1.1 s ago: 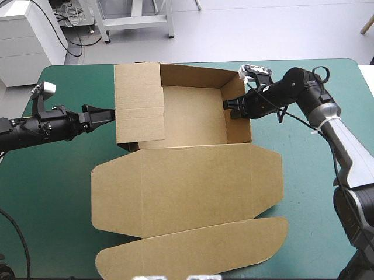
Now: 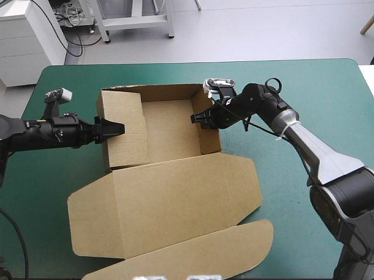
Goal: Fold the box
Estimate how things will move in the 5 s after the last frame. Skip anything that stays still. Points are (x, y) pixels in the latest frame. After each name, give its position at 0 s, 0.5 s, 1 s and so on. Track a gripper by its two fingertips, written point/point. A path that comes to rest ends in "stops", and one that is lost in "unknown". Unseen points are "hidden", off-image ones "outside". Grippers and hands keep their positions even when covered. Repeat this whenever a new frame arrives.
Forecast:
brown cardboard box: (168, 187) (170, 190) (168, 193) (172, 194) (191, 195) (212, 197) stops
left gripper: (124, 130)/(124, 127) (121, 143)/(119, 141) (113, 151)/(107, 150) (112, 154)/(106, 153) (133, 151)/(128, 150) (159, 148)/(154, 148) (162, 148)/(154, 148) (171, 150)/(150, 148) (170, 133)/(144, 130) (159, 91)/(139, 86) (126, 92)/(114, 79)
right gripper: (201, 127)/(206, 125) (201, 132)/(205, 130) (200, 135)/(205, 134) (206, 138)/(211, 136) (227, 139)/(232, 138) (249, 141)/(254, 141) (247, 144)/(255, 142) (243, 141)/(260, 138) (241, 129)/(262, 125) (246, 106)/(267, 102) (250, 110)/(272, 107)

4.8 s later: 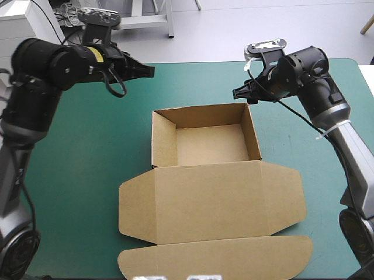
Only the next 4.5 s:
brown cardboard box: (212, 196) (212, 196) (212, 196) (212, 196) (245, 178) (331, 166) (336, 167) stops
left gripper: (140, 76)/(124, 69) (103, 122)/(97, 99) (87, 210)/(84, 179) (88, 254)/(85, 221) (91, 262)/(89, 230) stops
right gripper: (249, 103)/(271, 99) (251, 122)/(274, 119) (243, 134)/(265, 130) (248, 138)/(254, 136) (287, 122)/(292, 122) (373, 111)/(373, 111) outside outside outside (316, 201)/(333, 187)

